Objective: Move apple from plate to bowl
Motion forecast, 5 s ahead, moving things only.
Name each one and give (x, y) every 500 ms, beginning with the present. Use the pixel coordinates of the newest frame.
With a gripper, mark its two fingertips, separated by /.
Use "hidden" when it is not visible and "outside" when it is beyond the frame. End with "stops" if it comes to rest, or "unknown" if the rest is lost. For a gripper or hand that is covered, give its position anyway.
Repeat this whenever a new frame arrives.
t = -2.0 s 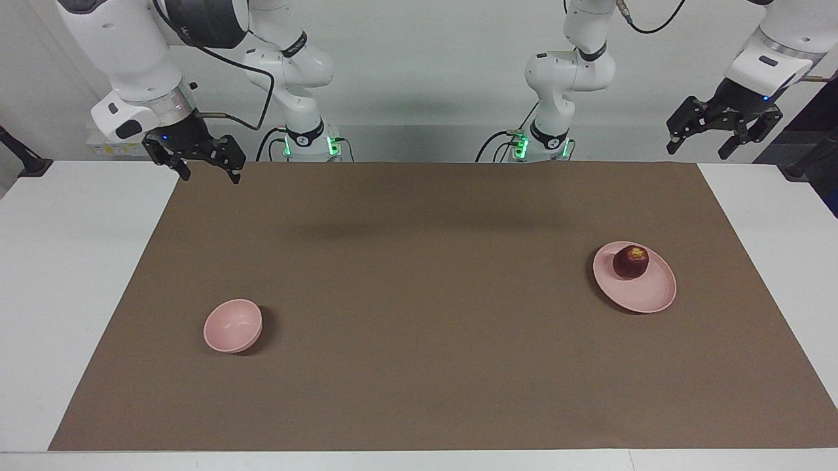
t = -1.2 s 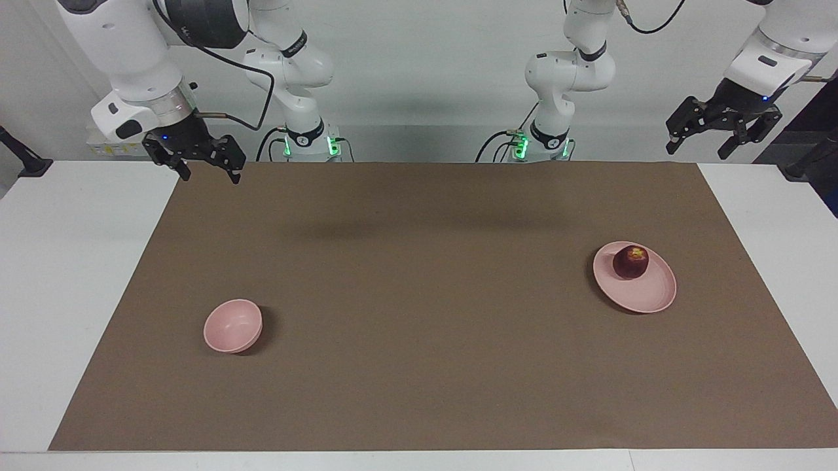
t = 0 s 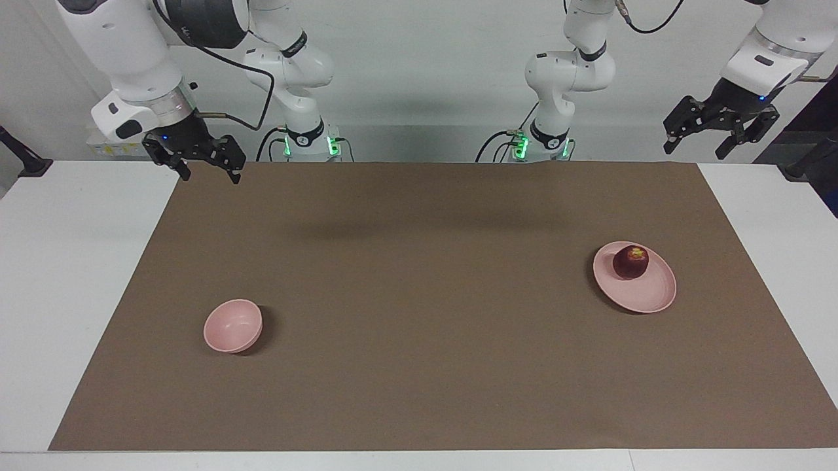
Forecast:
red apple: (631, 262) (631, 262) (631, 262) (631, 262) (631, 262) (631, 262) (631, 262) (631, 262) (631, 262) (644, 270) (613, 266)
robot's left gripper: (670, 151)/(718, 155) (669, 160)/(718, 164) (657, 181)/(703, 186) (631, 212)/(673, 217) (627, 228)/(666, 232) (618, 244)/(654, 245) (615, 257)/(650, 258) (616, 261)/(652, 264) (620, 263)/(648, 265) (632, 269)/(662, 271) (612, 266)/(643, 271)
robot's right gripper: (189, 177)/(235, 180) (189, 177)/(235, 180) (189, 177)/(235, 180) (189, 177)/(235, 180) (189, 177)/(235, 180) (206, 176)/(248, 181) (249, 175)/(280, 186) (283, 180)/(303, 198) (317, 177)/(333, 199) (361, 185)/(372, 210) (397, 194)/(404, 222)

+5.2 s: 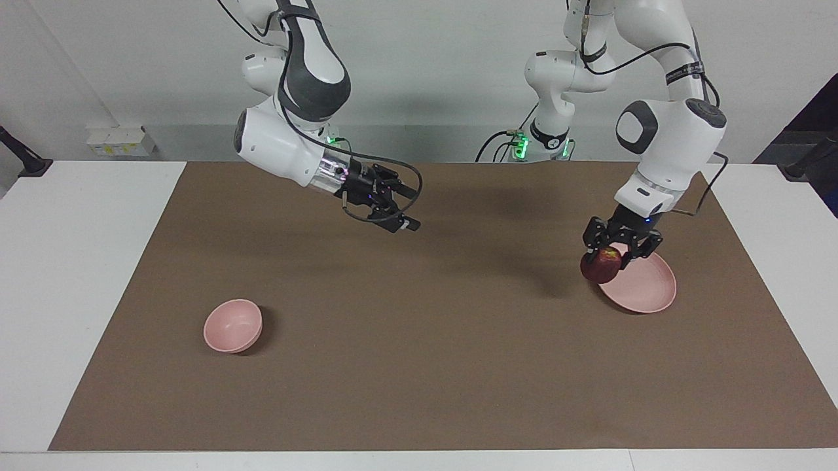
red apple: (600, 264) (526, 254) (497, 247) (473, 241) (471, 242) (471, 244) (467, 242) (465, 239) (465, 239) (463, 239) (449, 245)
robot's left gripper: (586, 262)/(616, 268) (519, 250)/(543, 257) (483, 241)/(505, 250) (465, 235)/(487, 246) (464, 237)/(485, 247) (463, 241)/(485, 251) (457, 238)/(479, 248) (454, 237)/(476, 247) (454, 237)/(476, 247) (454, 233)/(483, 247) (495, 249)/(529, 259)
robot's right gripper: (416, 197)/(420, 226) (438, 219)/(439, 250) (445, 235)/(448, 262) (455, 234)/(459, 259) (457, 234)/(460, 260) (462, 231)/(462, 260) (468, 227)/(468, 257) (471, 234)/(471, 257) (471, 234)/(471, 257) (470, 234)/(470, 257) (461, 239)/(462, 261)

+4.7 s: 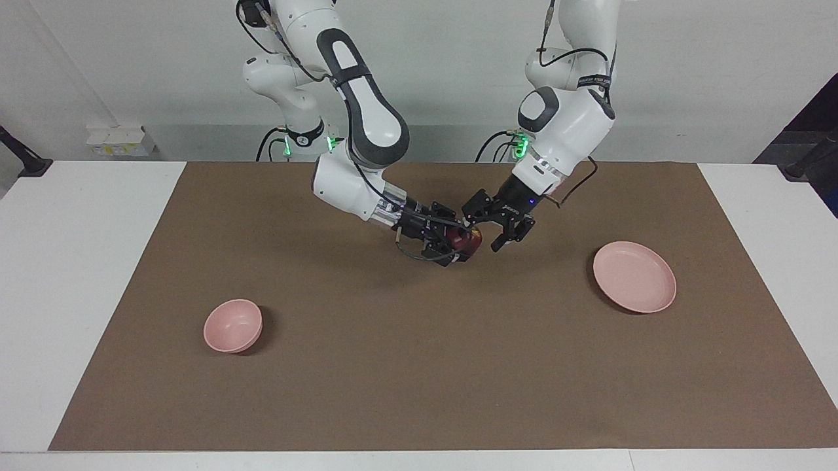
red apple: (463, 239) (439, 249) (390, 260) (330, 267) (262, 278) (228, 295) (228, 317) (232, 325) stops
robot's left gripper: (461, 237)/(492, 250) (528, 257)/(565, 265) (582, 237)/(624, 243) (623, 193)/(670, 199) (646, 163)/(694, 168) stops
robot's right gripper: (470, 235)/(470, 258) (441, 247)/(444, 268) (392, 257)/(402, 275) (325, 267)/(344, 280) (251, 279)/(281, 284) (207, 298)/(244, 298) (216, 325)/(252, 324) (220, 333)/(254, 331) (216, 329)/(251, 329) (209, 325)/(252, 324) (192, 289)/(239, 290)

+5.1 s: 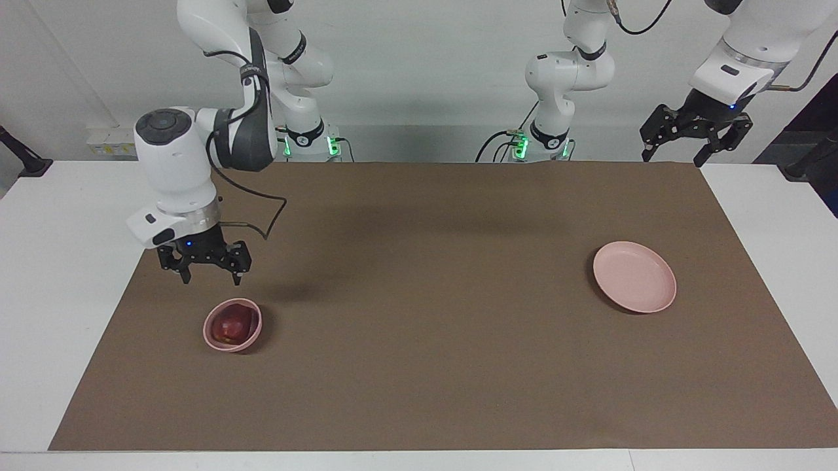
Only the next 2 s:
robot's right gripper: (189, 280)/(236, 281) (188, 216)/(235, 219) (188, 175)/(236, 177) (190, 152)/(238, 153) (187, 155)/(236, 156)

